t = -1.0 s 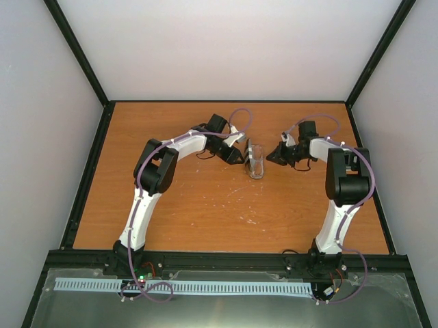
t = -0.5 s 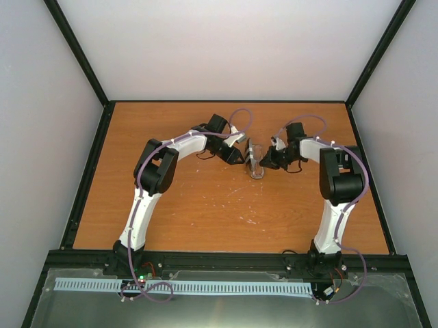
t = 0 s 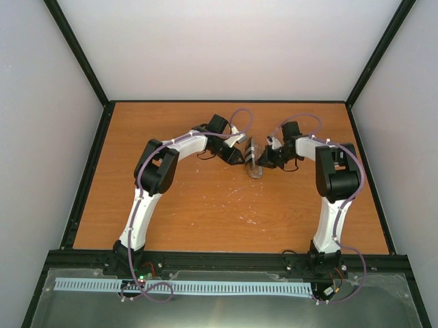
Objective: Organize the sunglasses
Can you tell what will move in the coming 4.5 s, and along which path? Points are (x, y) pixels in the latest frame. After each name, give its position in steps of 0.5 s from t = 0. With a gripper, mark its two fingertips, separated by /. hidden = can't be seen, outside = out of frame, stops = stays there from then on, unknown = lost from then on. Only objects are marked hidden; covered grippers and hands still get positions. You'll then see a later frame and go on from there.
robot's left gripper: (239, 159)/(244, 163) (238, 159)/(244, 163) (238, 159)/(244, 163) (236, 159)/(241, 163) (235, 158)/(241, 163) (237, 153)/(242, 157) (241, 156)/(246, 160) (237, 151)/(244, 156) (195, 115)/(211, 125) (150, 125)/(169, 132)
robot's right gripper: (256, 164)/(256, 164) (256, 164)/(257, 164) (264, 158)/(265, 159) (262, 160)/(263, 160) (260, 159)/(260, 159) (258, 159)/(258, 159) (252, 160)/(252, 160) (254, 163)/(256, 164) (286, 158)/(295, 160) (305, 147)/(315, 151)

